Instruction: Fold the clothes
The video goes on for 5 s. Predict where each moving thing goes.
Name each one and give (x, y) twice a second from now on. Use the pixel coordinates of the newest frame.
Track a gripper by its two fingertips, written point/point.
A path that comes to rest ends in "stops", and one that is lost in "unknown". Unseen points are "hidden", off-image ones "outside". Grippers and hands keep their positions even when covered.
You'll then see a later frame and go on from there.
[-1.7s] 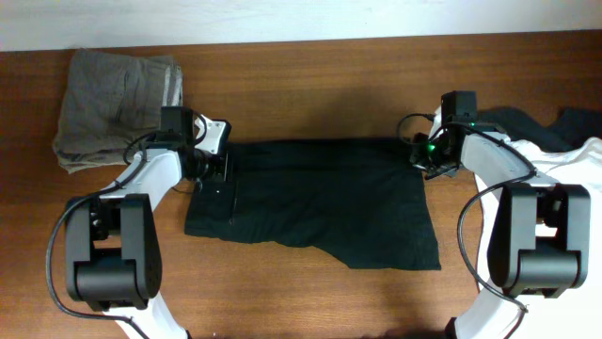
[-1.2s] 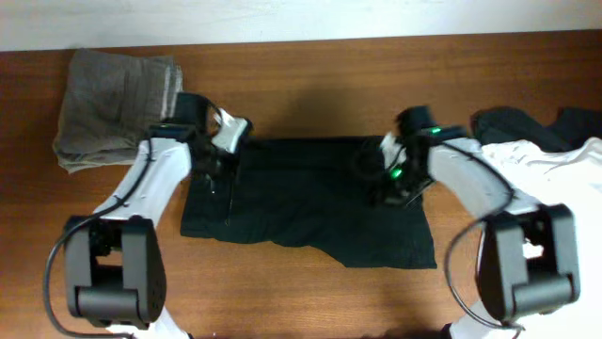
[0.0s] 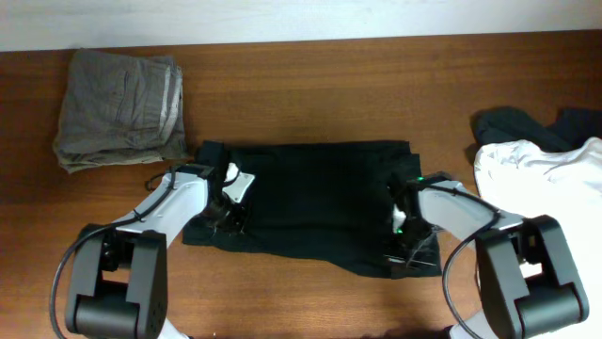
black shorts: (315, 203) (316, 206) (317, 209) (318, 212) (299, 202) (280, 192) (274, 194) (283, 206) (287, 209) (297, 217) (315, 217)
robot's left gripper: (242, 228)/(243, 229) (238, 163)/(245, 164) (232, 153)/(240, 155) (187, 181)/(216, 179) (214, 192)/(231, 188) (193, 173)/(193, 172) (263, 169)/(263, 169) (262, 170)/(297, 179) (227, 191)/(258, 192) (244, 180)/(271, 180) (246, 176)/(275, 178)
robot's right gripper: (395, 275)/(395, 275) (383, 180)/(389, 181) (372, 182)/(374, 185) (365, 185)/(370, 186) (340, 212)/(346, 214) (357, 183)/(361, 185) (387, 177)/(391, 180) (384, 178)/(394, 183) (300, 249)/(300, 249) (343, 185)/(362, 188) (384, 180)/(397, 186)

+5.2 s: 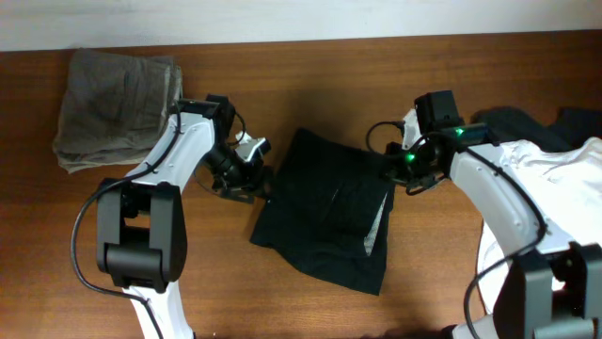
black shorts: (327, 211) (325, 213) (318, 211) (304, 204) (295, 200) (295, 200) (295, 200) (297, 198) (307, 189) (305, 170) (285, 134)
robot's left gripper: (258, 202)/(277, 200) (282, 228)/(282, 228) (257, 164)/(257, 164) (248, 172)/(248, 172) (288, 196)/(288, 196) (284, 269)/(284, 269) (222, 230)/(250, 223) (256, 255)/(278, 229) (277, 212)/(289, 202) (277, 219)/(296, 201) (297, 192)/(297, 192)
robot's right gripper: (379, 176)/(381, 176) (353, 207)/(353, 207) (341, 178)/(341, 178) (360, 191)/(361, 191) (342, 192)/(342, 192) (350, 197)/(350, 197) (345, 179)/(347, 180) (326, 200)/(326, 200) (322, 202)/(323, 202) (308, 223)/(308, 223) (312, 226)/(313, 226)

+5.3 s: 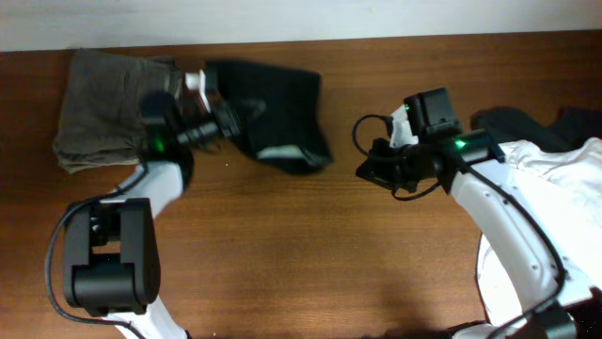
black shorts: (273, 113) (155, 63) (94, 35) (116, 46) (129, 82) (131, 104) (130, 113) (133, 117) (134, 114) (134, 105) (134, 95)
folded grey shorts: (120, 110) (120, 110) (120, 110) (121, 111) (122, 121) (123, 138) (124, 143) (126, 147) (127, 145) (127, 137) (127, 129)
robot's left gripper: (266, 108)/(266, 108) (93, 20)/(94, 19) outside (109, 19)/(110, 17) (114, 93)/(115, 91) (112, 131)/(114, 126) (67, 105)/(67, 105) (141, 159)/(141, 159) (71, 129)/(75, 127) (65, 147)/(65, 147) (138, 179)/(138, 179)
robot's right gripper: (357, 173)/(358, 173) (372, 184)/(372, 184) (377, 186)/(377, 186) (380, 190)/(380, 190) (381, 189)/(382, 190) (383, 190)/(383, 190) (380, 190)/(388, 192) (381, 192)/(389, 195) (382, 195)/(389, 198) (382, 196)/(390, 198) (379, 188)/(390, 191)

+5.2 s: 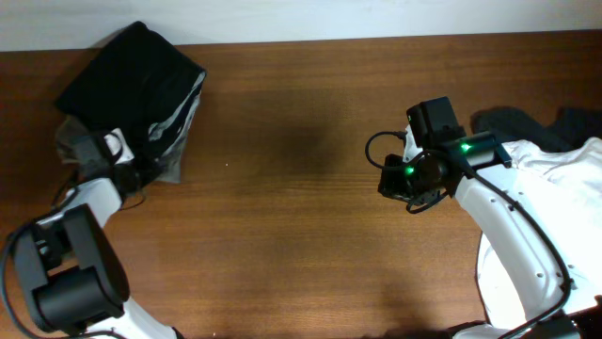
robot's left gripper: (156, 164)/(156, 164) (178, 133)/(197, 128) (141, 109)/(200, 125) (141, 109)/(200, 125) (141, 110)/(201, 126) (141, 109)/(201, 125) (141, 109)/(201, 125) (146, 154)/(203, 166) (170, 213)/(220, 223) stops
robot's right gripper: (380, 188)/(390, 191) (380, 184)/(396, 187) (434, 169)/(495, 151) (439, 192)/(501, 181) (418, 215)/(470, 203) (407, 217)/(456, 206) stops

